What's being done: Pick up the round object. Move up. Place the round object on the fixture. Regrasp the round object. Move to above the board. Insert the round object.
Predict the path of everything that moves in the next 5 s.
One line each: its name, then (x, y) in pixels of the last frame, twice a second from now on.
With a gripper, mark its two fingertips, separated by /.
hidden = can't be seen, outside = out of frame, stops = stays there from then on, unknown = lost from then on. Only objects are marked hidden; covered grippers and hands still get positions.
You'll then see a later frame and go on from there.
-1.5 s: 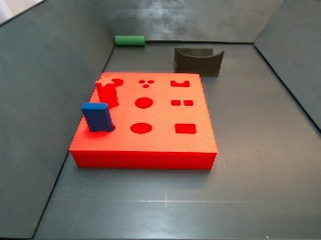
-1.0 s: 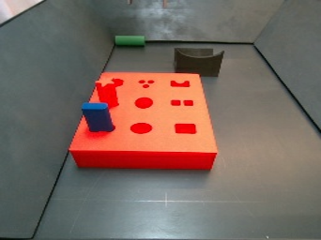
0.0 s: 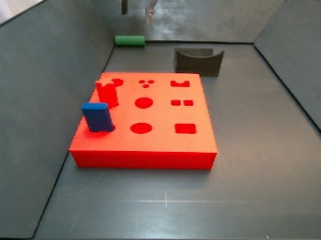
gripper: (148, 23)/(127, 16) (149, 38)/(133, 29) (148, 49)/(139, 38) (141, 43)/(136, 32) (136, 47)/(135, 36) (136, 51)/(139, 40) (138, 56)/(143, 45) (130, 54)/(136, 45) (132, 51)/(134, 47) (134, 52)/(136, 48) (135, 51)/(137, 46)

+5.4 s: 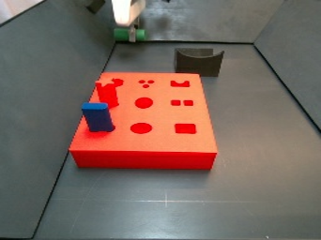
green cylinder peg: (129, 35) (129, 24) (128, 11) (127, 1) hidden (144, 2) (161, 9) (179, 4) hidden hidden hidden
gripper: (134, 42)/(136, 38) (134, 31)/(137, 27) (133, 19)/(136, 16) (131, 3)/outside outside (153, 9)/(149, 6) (172, 16)/(163, 13) (191, 9)/(178, 9) (203, 2)/(188, 4) (209, 3)/(194, 4) (207, 7)/(193, 6)

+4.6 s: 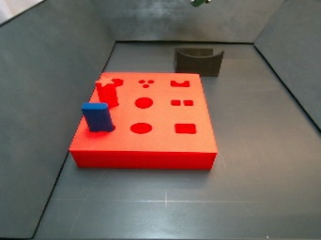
green cylinder peg: hidden hidden (197, 35) (197, 47) (197, 53) stops
gripper: (209, 3)/(194, 3) (206, 12)/(192, 12) (204, 39)/(190, 38) (204, 58)/(191, 58) (213, 56)/(185, 55) (217, 36)/(187, 37) (223, 17)/(191, 16) (230, 2)/outside (229, 3)/outside (228, 1)/outside outside

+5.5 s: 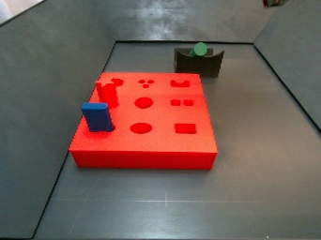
green cylinder peg: (197, 53) (197, 53) (197, 53) (197, 53) (197, 53) (198, 52) (202, 35) (205, 23) hidden hidden hidden
gripper: outside outside (216, 19)/(183, 17) (212, 40)/(182, 41) (212, 53)/(183, 54) (206, 54)/(189, 54) (207, 38)/(194, 39) (215, 10)/(199, 12) outside outside outside

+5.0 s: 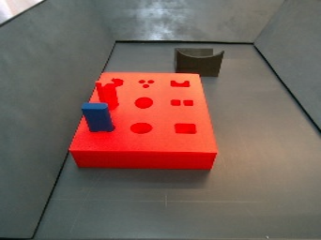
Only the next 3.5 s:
green cylinder peg: hidden hidden hidden hidden (149, 63) (148, 67) (145, 75) (143, 81)
gripper: outside outside outside outside (170, 45)/(146, 43) (158, 67)/(137, 66) (152, 74)/(131, 74) (157, 79)/(137, 78)

